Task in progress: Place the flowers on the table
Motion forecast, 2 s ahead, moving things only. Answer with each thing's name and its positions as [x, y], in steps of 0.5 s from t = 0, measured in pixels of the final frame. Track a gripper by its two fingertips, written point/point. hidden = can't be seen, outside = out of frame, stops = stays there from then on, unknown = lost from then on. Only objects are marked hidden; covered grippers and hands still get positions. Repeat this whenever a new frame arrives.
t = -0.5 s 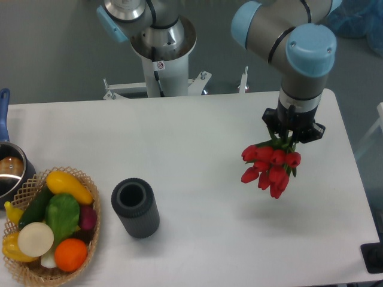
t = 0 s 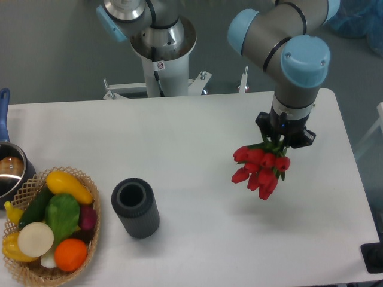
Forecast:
red tulip bouquet: [263, 166] [239, 170] [226, 185] [223, 188] [220, 190]
gripper: [282, 145]/[282, 145] [258, 151]/[258, 151] [241, 166]/[236, 163] [264, 181]/[233, 166] [294, 171]/[259, 160]

